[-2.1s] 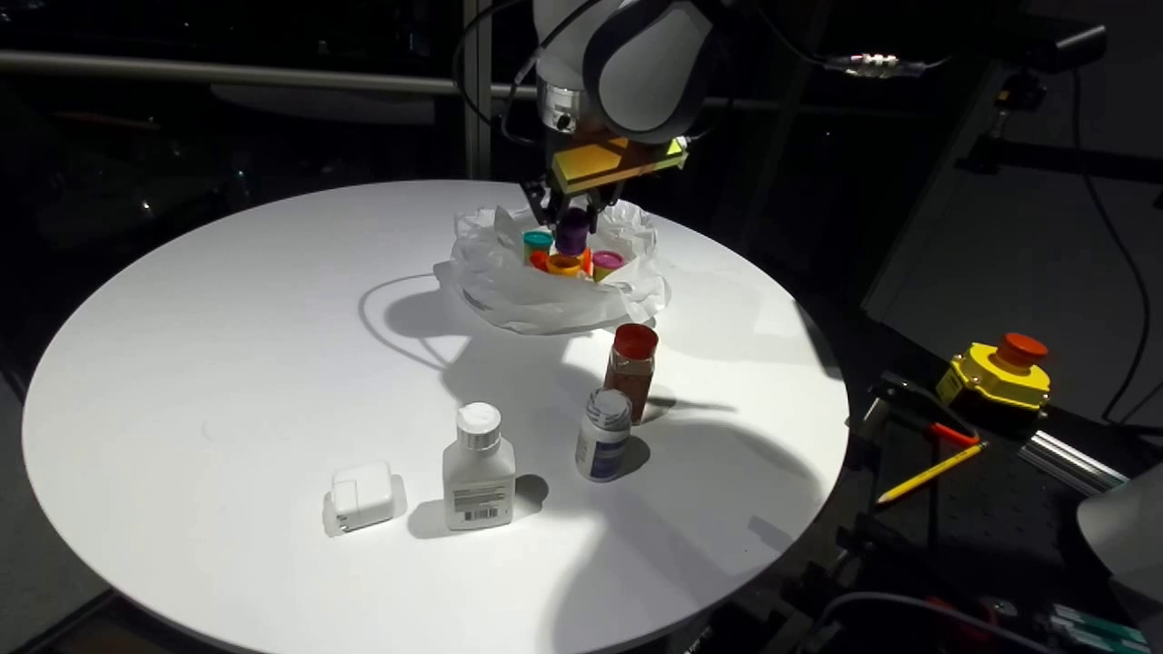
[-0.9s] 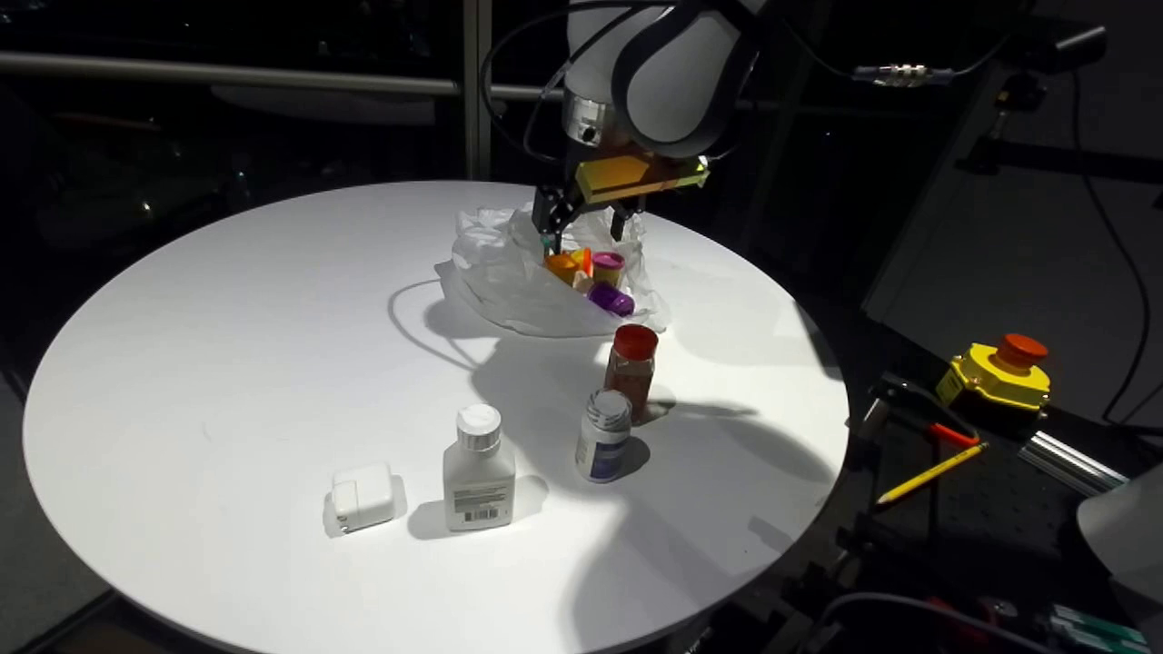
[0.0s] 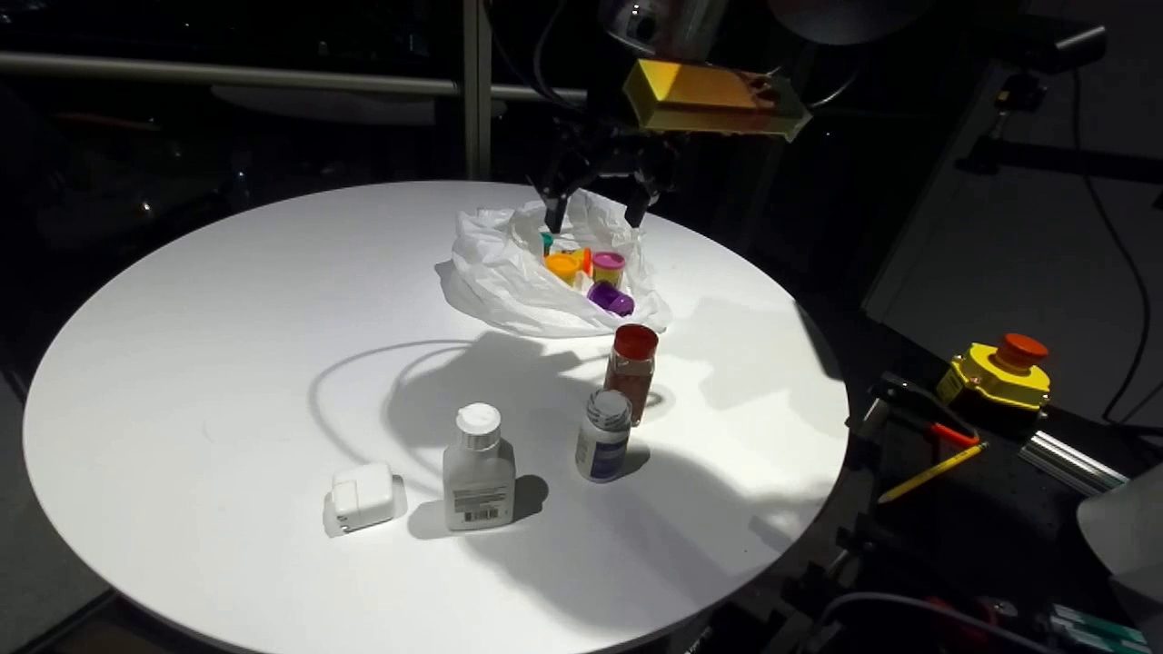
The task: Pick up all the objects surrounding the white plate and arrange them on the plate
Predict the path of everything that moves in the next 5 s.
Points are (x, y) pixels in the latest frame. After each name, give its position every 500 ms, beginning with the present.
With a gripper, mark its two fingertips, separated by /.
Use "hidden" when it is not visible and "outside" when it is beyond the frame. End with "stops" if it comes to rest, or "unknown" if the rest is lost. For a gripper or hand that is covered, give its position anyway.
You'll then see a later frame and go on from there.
red-capped spice jar: (629, 374) (629, 374) (629, 374) (629, 374) (629, 374) (625, 345) (619, 297) (604, 216) (581, 176) (566, 197) (556, 212)
gripper: (626, 219)/(554, 225) (661, 274)/(588, 293) (670, 309)/(600, 324) (663, 329)/(598, 357) (666, 329)/(605, 367) (648, 331)/(614, 351) (642, 313)/(611, 328) (624, 165)/(592, 172) (600, 143)/(570, 146) (584, 183)/(556, 185) (570, 192)/(543, 194)

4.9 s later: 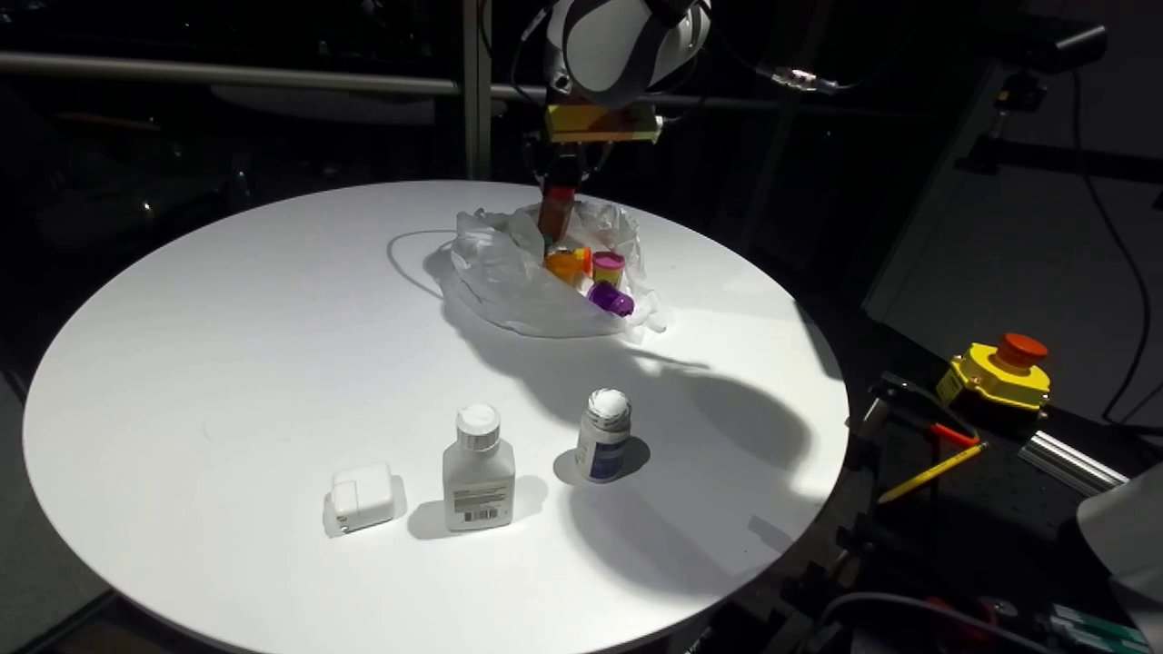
red-capped spice jar: (558, 209) (549, 231) (581, 231) (587, 245) (585, 245) (585, 245) (585, 245) hidden hidden hidden hidden
pill bottle with blue label: (603, 436) (603, 436) (603, 436) (603, 436) (603, 436) (603, 436) (603, 436) (603, 436) (605, 435) (606, 435) (605, 403)
gripper: (573, 189)/(546, 191) (564, 206)/(537, 208) (596, 209)/(571, 215) (618, 242)/(578, 270) (589, 175)/(545, 214) (542, 172)/(477, 204) (564, 266)/(494, 300) (609, 342)/(541, 382) (628, 372)/(561, 413) (634, 388)/(575, 421) (625, 403)/(593, 420)

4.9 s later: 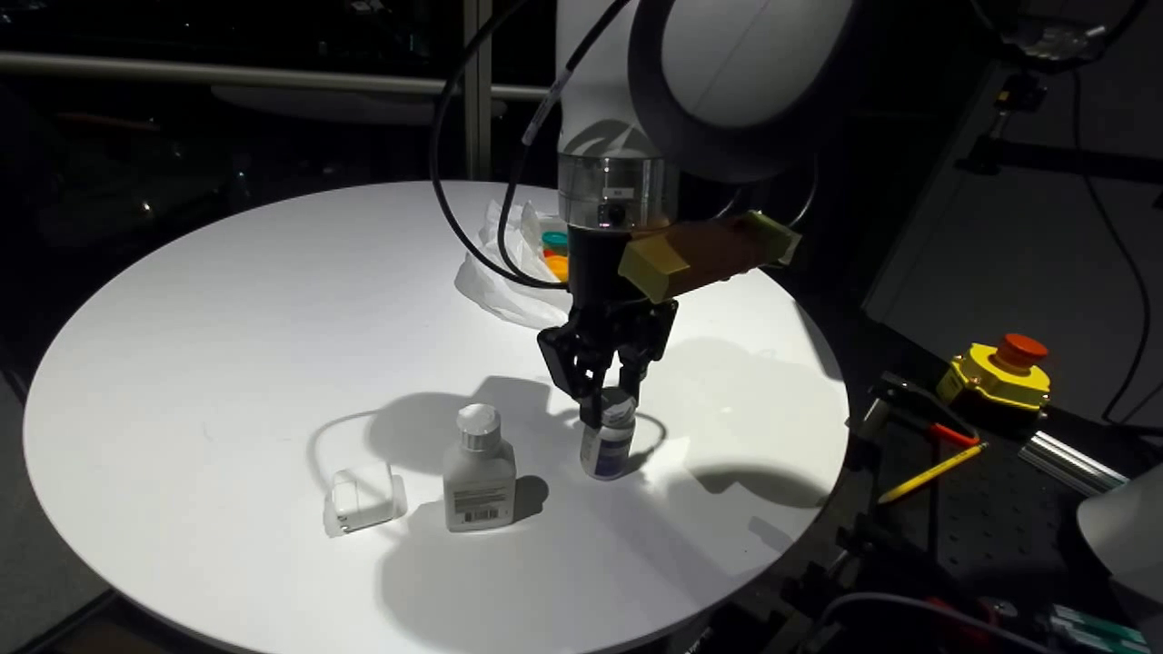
pill bottle with blue label: (607, 434) (600, 316) (584, 239) (556, 224) (533, 218) (526, 238) (527, 243) (527, 243) hidden hidden hidden
gripper: (626, 404)/(593, 422) (622, 346)/(591, 360) (615, 173)/(585, 175) (576, 175)/(548, 177) (541, 205)/(515, 208) (536, 217)/(503, 223) (516, 118)/(453, 123) (476, 163)/(393, 179) (509, 312)/(425, 358) (524, 375)/(451, 445) (533, 385)/(479, 465)

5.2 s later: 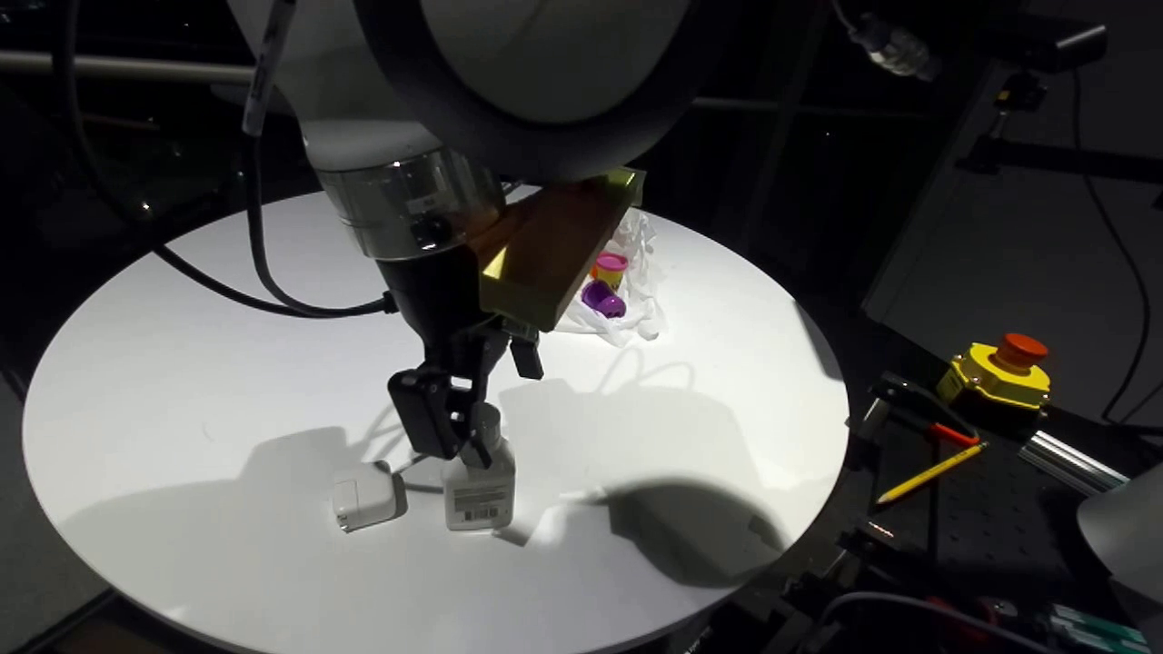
white bottle with barcode: (478, 472) (483, 466) (498, 440) (537, 345) (579, 239) (556, 216) (523, 205) (537, 234) stops
gripper: (529, 377)/(482, 458) (500, 384)/(466, 452) (499, 403)/(484, 434) (523, 283)/(504, 303) (592, 203)/(573, 215) (562, 190)/(544, 199) (537, 182)/(517, 187) (548, 220)/(528, 223) (582, 216)/(540, 224) (574, 140)/(518, 161) (488, 172)/(412, 194)

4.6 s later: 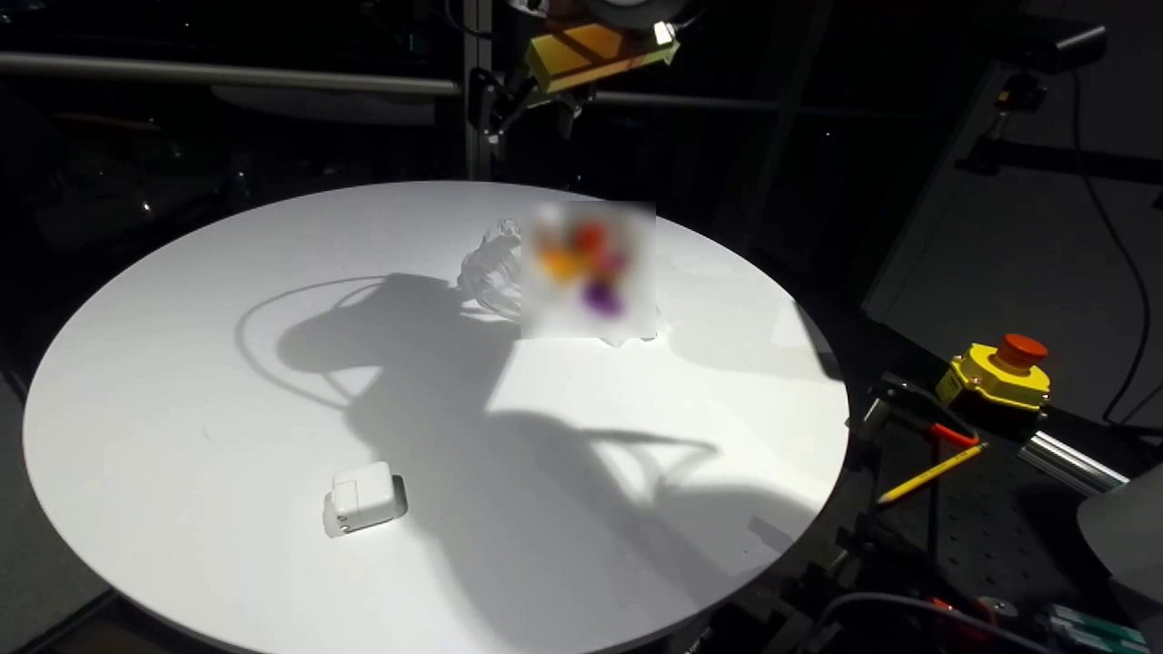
white power adapter: (363, 496) (363, 496) (363, 496) (363, 496) (362, 492) (360, 486) (358, 480) (393, 321) (449, 202) (542, 208) (573, 239)
gripper: (560, 131)/(501, 153) (474, 204)/(398, 230) (437, 344)/(381, 399) (402, 420)/(380, 497) (379, 446)/(398, 525) (349, 465)/(376, 543) (346, 452)/(361, 493) (355, 314)/(356, 350) (455, 173)/(445, 200) (557, 196)/(542, 218) (585, 211)/(569, 232)

